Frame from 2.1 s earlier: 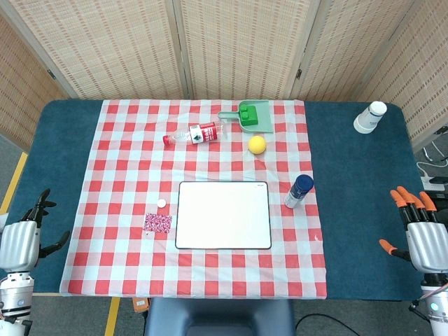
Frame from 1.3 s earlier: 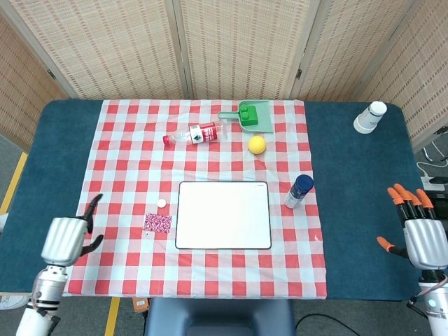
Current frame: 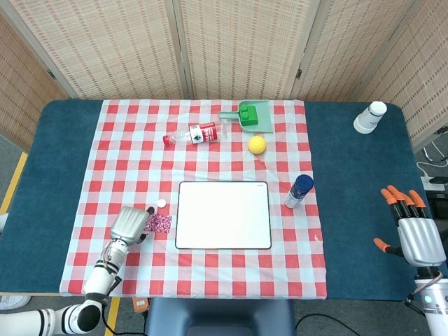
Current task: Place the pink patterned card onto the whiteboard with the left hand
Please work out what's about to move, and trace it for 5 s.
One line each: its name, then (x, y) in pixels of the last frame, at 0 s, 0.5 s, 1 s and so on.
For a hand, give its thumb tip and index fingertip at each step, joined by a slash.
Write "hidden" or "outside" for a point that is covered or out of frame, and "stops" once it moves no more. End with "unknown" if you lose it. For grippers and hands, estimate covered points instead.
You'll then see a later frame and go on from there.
pink patterned card: (158, 223) (158, 223) (158, 223) (158, 223) (158, 224) (163, 222) (184, 223) (201, 221) (207, 214) stops
left robot hand: (145, 235)/(152, 209) (151, 235)/(158, 209) (150, 234)/(158, 209) (152, 233)/(157, 209) (152, 232)/(157, 209) (156, 230)/(162, 207) (177, 231)/(185, 209) (193, 229)/(202, 205) (199, 224)/(209, 196) (168, 212)/(175, 185) (156, 210)/(159, 185)
right robot hand: (375, 239)/(383, 190) (379, 239)/(389, 189) (379, 238)/(390, 188) (380, 237)/(391, 187) (381, 236)/(392, 186) (382, 236)/(394, 186) (386, 235)/(400, 185) (391, 234)/(407, 183) (395, 232)/(413, 181) (391, 233)/(407, 183) (389, 234)/(404, 183)

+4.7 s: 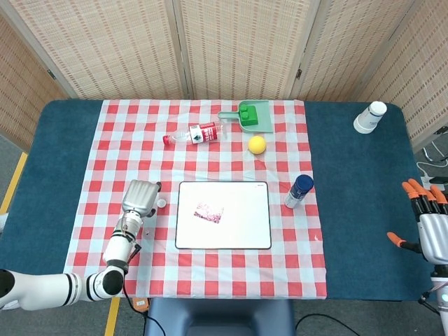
small white round magnet: (162, 203) (162, 203) (162, 203) (162, 203) (162, 203) (162, 203) (161, 203) (162, 204) (179, 205) (197, 208) (207, 209)
left robot hand: (155, 211)/(159, 185) (157, 210)/(160, 186) (158, 210)/(159, 187) (158, 212)/(160, 190) (161, 212)/(162, 192) (161, 211)/(162, 193) (160, 210)/(161, 194) (161, 209)/(162, 194) (178, 211)/(179, 195) (196, 214)/(198, 198) (206, 215)/(209, 200)

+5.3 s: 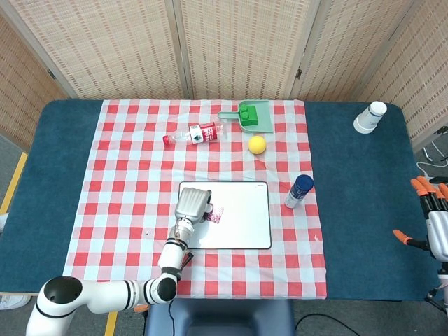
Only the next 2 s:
left robot hand: (206, 214)/(209, 199) (209, 216)/(211, 200) (209, 217)/(214, 190) (198, 211)/(202, 184) (164, 201)/(167, 170)
right robot hand: (394, 231)/(412, 180) (393, 232)/(409, 181) (395, 232)/(413, 181) (393, 232)/(411, 181) (389, 234)/(404, 183)

